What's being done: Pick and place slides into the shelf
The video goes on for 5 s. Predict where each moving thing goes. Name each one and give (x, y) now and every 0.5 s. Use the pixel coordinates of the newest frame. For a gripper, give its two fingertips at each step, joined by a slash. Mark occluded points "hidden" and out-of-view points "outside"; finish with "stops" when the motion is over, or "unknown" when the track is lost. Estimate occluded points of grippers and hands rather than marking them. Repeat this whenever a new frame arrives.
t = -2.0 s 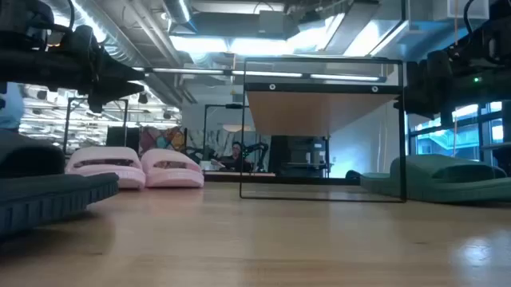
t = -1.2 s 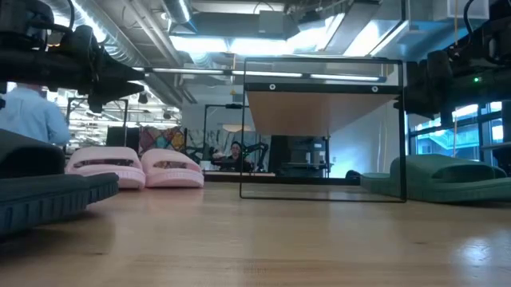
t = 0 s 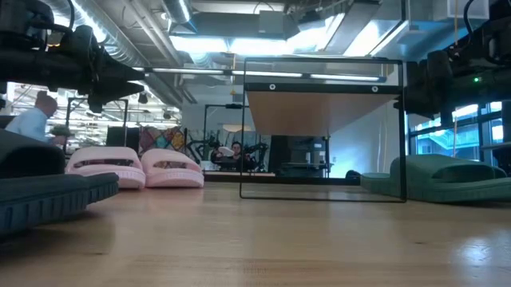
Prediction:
robot's left gripper: (145, 89)/(146, 79) (145, 89)/(146, 79) (145, 89)/(146, 79) (145, 89)/(146, 79) (145, 89)/(146, 79) (145, 89)/(146, 79) (145, 89)/(146, 79) (145, 90)/(146, 79) (152, 82)/(153, 67) (171, 110)/(179, 100) (164, 141)/(172, 131)

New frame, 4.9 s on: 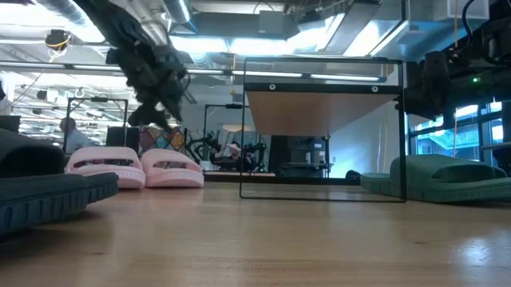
pink slide sandal: (172, 168) (174, 169) (175, 169) (177, 169) (179, 170) (179, 170) (179, 170) (192, 141) (222, 114) (253, 88) (279, 65)
robot's left gripper: (171, 132)/(179, 123) (160, 161)/(169, 152) (172, 174)/(179, 163) (173, 173)/(178, 165) (182, 168)/(183, 167) (182, 168)/(183, 167) (182, 169)/(182, 168) (200, 132)/(200, 131) (239, 40)/(239, 40) (272, 20)/(272, 20) (292, 49)/(292, 49)

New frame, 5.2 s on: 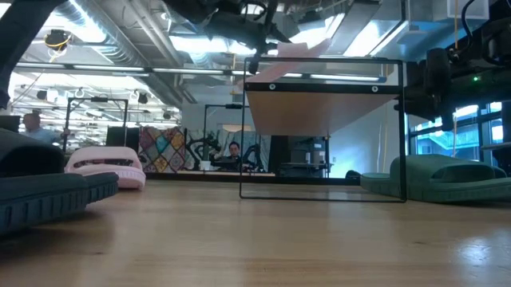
pink slide sandal: (284, 63) (291, 61) (292, 65) (292, 65) (292, 65) (292, 66) (291, 66) (289, 65) (291, 63) (297, 65) (300, 75)
robot's left gripper: (296, 46)/(297, 46) (304, 43)/(304, 42) (301, 50)/(301, 50) (302, 50)/(302, 50) (302, 49)/(302, 49) (301, 51)/(301, 51) (301, 51)/(302, 50) (302, 51)/(304, 46) (305, 42)/(310, 24) (294, 50)/(299, 32) (264, 35)/(270, 18)
robot's right gripper: (390, 100)/(395, 110) (395, 55)/(393, 68) (409, 20)/(398, 43) (393, 41)/(392, 66) (357, 35)/(361, 57) (329, 49)/(334, 67) (329, 53)/(330, 61) (330, 57)/(331, 60) (333, 61)/(334, 64) (337, 60)/(338, 64) (340, 65)/(341, 68)

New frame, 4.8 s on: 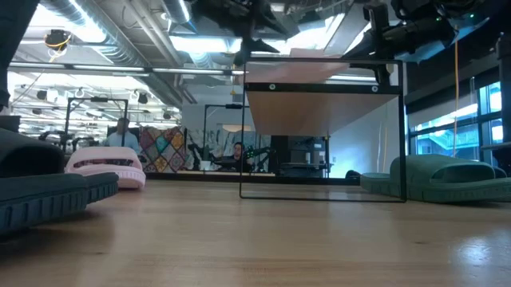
pink slide sandal: (299, 70) (302, 83) (302, 92) hidden hidden hidden hidden hidden hidden hidden hidden
robot's left gripper: (279, 50)/(285, 33) (234, 26)/(242, 12) (242, 8)/outside (219, 29)/(219, 17) (209, 45)/(208, 32) stops
robot's right gripper: (339, 63)/(340, 67) (341, 69)/(342, 73) (333, 84)/(334, 87) (338, 97)/(340, 101) (339, 117)/(340, 120) (334, 118)/(336, 122) (334, 118)/(336, 123) (333, 117)/(335, 121) (332, 114)/(337, 124) (327, 106)/(336, 123) (321, 68)/(320, 82)

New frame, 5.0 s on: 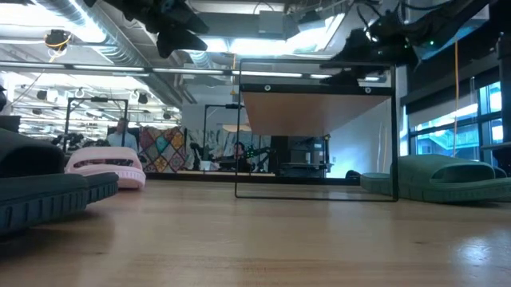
robot's left gripper: (207, 48)/(208, 34) (207, 48)/(208, 34) (207, 48)/(208, 34) (207, 48)/(208, 34) (207, 48)/(208, 34) (207, 49)/(208, 34) (209, 47)/(209, 32) (209, 45)/(211, 29) (180, 85)/(187, 73) (151, 119)/(161, 110) (125, 139)/(136, 133)
robot's right gripper: (321, 68)/(320, 82) (310, 86)/(310, 101) (309, 105)/(316, 114) (309, 105)/(317, 112) (309, 106)/(318, 112) (303, 86)/(310, 96) (343, 42)/(341, 61) (388, 48)/(386, 66) (390, 63)/(391, 80) (388, 65)/(389, 82) (388, 65)/(388, 82)

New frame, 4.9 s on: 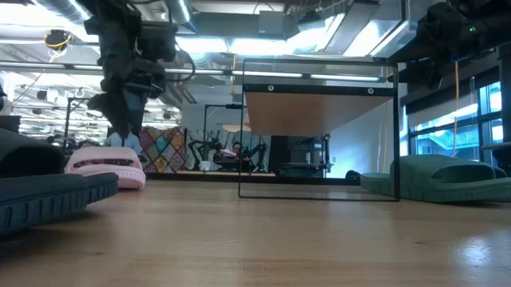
pink slide sandal: (105, 168) (105, 168) (102, 168) (111, 164) (149, 146) (193, 100) (240, 42) (264, 46) (288, 50) stops
robot's left gripper: (126, 137)/(137, 130) (120, 155)/(131, 149) (93, 166)/(104, 156) (110, 159)/(111, 159) (162, 137)/(162, 137) (202, 95)/(202, 95) (256, 14)/(256, 14) (292, 18)/(292, 18) (301, 34)/(301, 34) stops
robot's right gripper: (388, 65)/(388, 82) (388, 66)/(388, 83) (391, 71)/(391, 87) (390, 71)/(391, 87) (390, 71)/(391, 87) (389, 69)/(389, 85) (381, 39)/(379, 58) (365, 22)/(362, 47) (351, 19)/(348, 43) (331, 27)/(331, 47) (331, 39)/(331, 44)

